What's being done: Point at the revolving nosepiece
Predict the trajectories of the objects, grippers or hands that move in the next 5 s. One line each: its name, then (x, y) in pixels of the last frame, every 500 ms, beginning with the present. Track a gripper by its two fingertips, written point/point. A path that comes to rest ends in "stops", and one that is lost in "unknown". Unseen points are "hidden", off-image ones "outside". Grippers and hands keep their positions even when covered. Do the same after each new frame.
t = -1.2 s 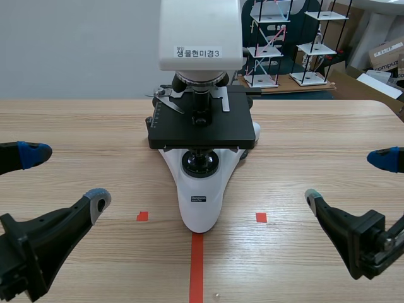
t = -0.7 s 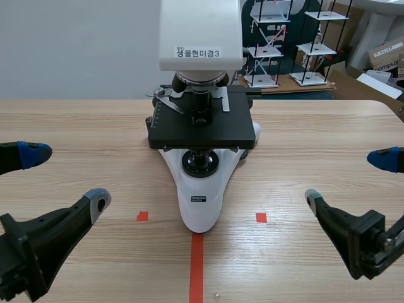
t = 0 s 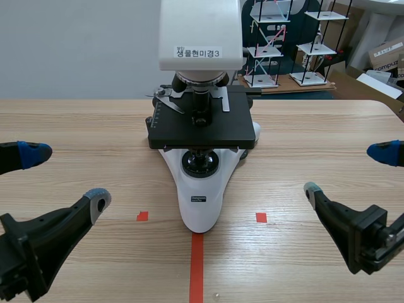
robot's right gripper: (320, 190)/(380, 155) (349, 167)/(353, 164) (334, 108)/(334, 108) (291, 84)/(291, 84) (274, 87)/(274, 86) (264, 73)/(264, 73) (262, 77)/(263, 77) stops

